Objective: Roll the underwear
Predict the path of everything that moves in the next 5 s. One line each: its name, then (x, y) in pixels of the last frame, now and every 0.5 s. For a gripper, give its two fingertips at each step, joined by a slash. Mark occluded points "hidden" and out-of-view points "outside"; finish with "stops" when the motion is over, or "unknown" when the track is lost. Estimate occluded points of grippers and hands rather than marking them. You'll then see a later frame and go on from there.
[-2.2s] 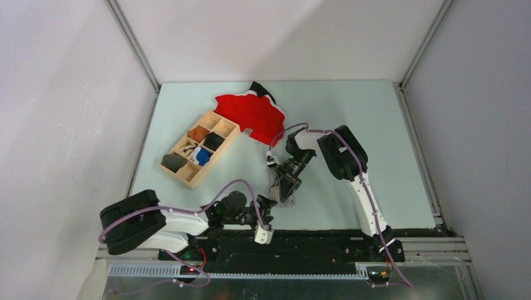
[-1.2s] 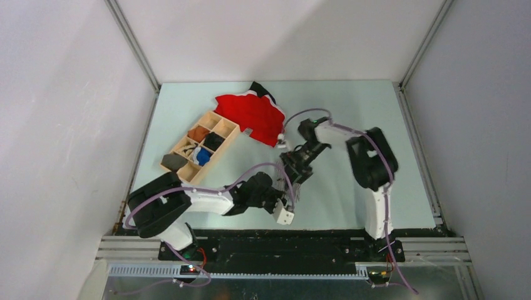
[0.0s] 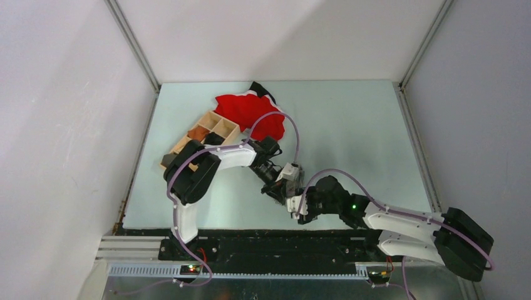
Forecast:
robot's left gripper: (285, 203)/(285, 203) (284, 200)/(284, 200) (283, 195)/(283, 195) (276, 191)/(277, 186) (260, 168)/(271, 170) (273, 128)/(285, 150) (268, 171)/(266, 190) (277, 186)/(271, 201) (280, 189)/(278, 193) (283, 191)/(283, 191) (284, 192)/(284, 192)
robot's right gripper: (296, 211)/(295, 195) (294, 201)/(294, 200) (295, 194)/(295, 194) (291, 190)/(291, 190) (294, 193)/(294, 193) (296, 194)/(296, 194) (293, 191)/(293, 191) (292, 189)/(292, 189) (292, 190)/(292, 190) (296, 172)/(306, 163) (304, 204)/(304, 186)

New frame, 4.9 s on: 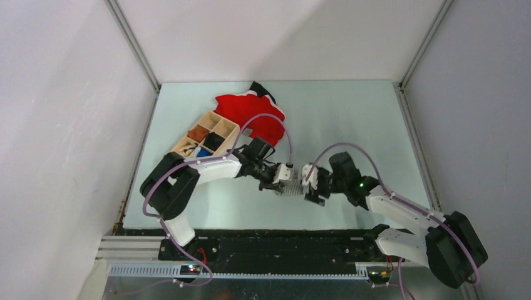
robot's left gripper: (283, 191)/(283, 191) (284, 191)/(284, 191) (274, 172)/(276, 183) (255, 148)/(262, 162) (274, 183)/(272, 202) (290, 178)/(286, 192) (294, 182)/(293, 183) (295, 188)/(294, 190) (296, 186)/(295, 187) stops
robot's right gripper: (304, 197)/(306, 179) (294, 200)/(291, 182) (285, 188)/(285, 188) (283, 186)/(283, 186) (284, 187)/(285, 187) (287, 186)/(287, 186) (300, 168)/(306, 173) (339, 152)/(358, 139) (325, 209)/(329, 188) (302, 206)/(302, 185) (302, 202)/(299, 187)

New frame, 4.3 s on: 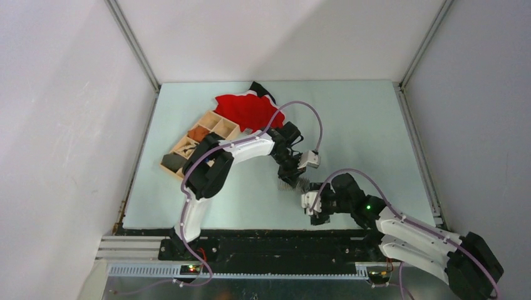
grey striped underwear: (294, 183) (293, 182) (292, 182) (291, 178) (288, 165) (289, 161) hidden hidden (284, 136) (264, 145) (208, 129)
robot's left gripper: (296, 186)/(295, 187) (296, 185)/(296, 186) (296, 184)/(296, 185) (294, 180)/(294, 182) (260, 154)/(270, 170) (276, 164)/(279, 187) (291, 162)/(286, 178) (293, 157)/(290, 161) (283, 133)/(283, 135) (263, 150)/(263, 151) (201, 133)/(202, 134)
robot's right gripper: (309, 214)/(308, 192) (302, 202)/(300, 185) (300, 197)/(297, 183) (298, 183)/(297, 179) (296, 168)/(296, 167) (299, 166)/(298, 165) (300, 167)/(300, 166) (301, 168)/(301, 166) (337, 128)/(347, 117) (327, 154)/(341, 140) (318, 156)/(332, 144)

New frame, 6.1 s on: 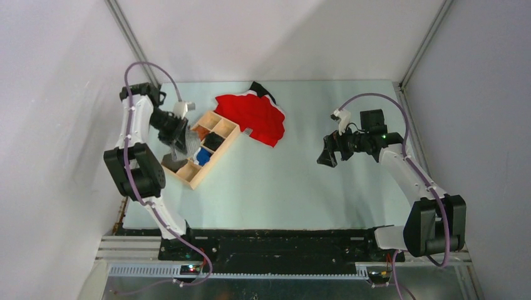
grey striped underwear: (186, 144) (204, 108) (225, 128) (224, 126) (224, 126) (227, 124) (226, 124) (226, 124) (226, 123) (226, 125) (228, 130)
robot's left gripper: (184, 153)/(185, 153) (202, 117)/(203, 118) (219, 133)/(219, 134) (217, 126)/(217, 128) (221, 127)/(221, 129) (224, 132)/(225, 133) (219, 124)/(232, 134) (216, 93)/(233, 102) (226, 99)/(236, 107) (222, 120)/(227, 123) (222, 130)/(224, 130)
robot's right gripper: (317, 161)/(331, 150) (321, 172)/(334, 159) (323, 171)/(336, 159) (324, 170)/(338, 159) (325, 171)/(338, 159) stops

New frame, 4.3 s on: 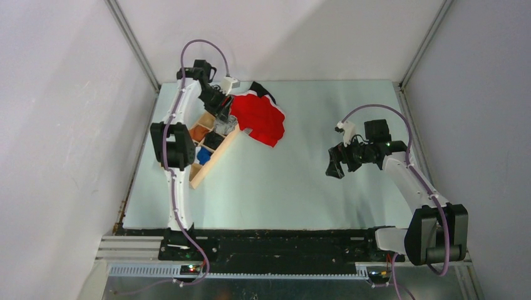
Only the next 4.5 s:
grey striped underwear: (226, 124) (227, 128) (230, 134) (233, 142) (235, 151) (236, 160) (236, 166) (236, 172) stops
wooden compartment box: (200, 148) (200, 150) (202, 155) (203, 160) (205, 166) (207, 171) (207, 174) stops
robot's left gripper: (222, 118)/(228, 122) (222, 129)/(224, 130) (224, 134)/(226, 135) (230, 148)/(233, 148) (230, 149)/(236, 151) (226, 147)/(241, 153) (240, 148)/(246, 150) (235, 161)/(239, 164) (238, 170)/(238, 170) (240, 173)/(240, 173)
robot's right gripper: (326, 173)/(341, 162) (327, 173)/(341, 162) (327, 173)/(341, 162) (328, 175)/(343, 164) (328, 174)/(344, 164) (332, 175)/(348, 166) stops

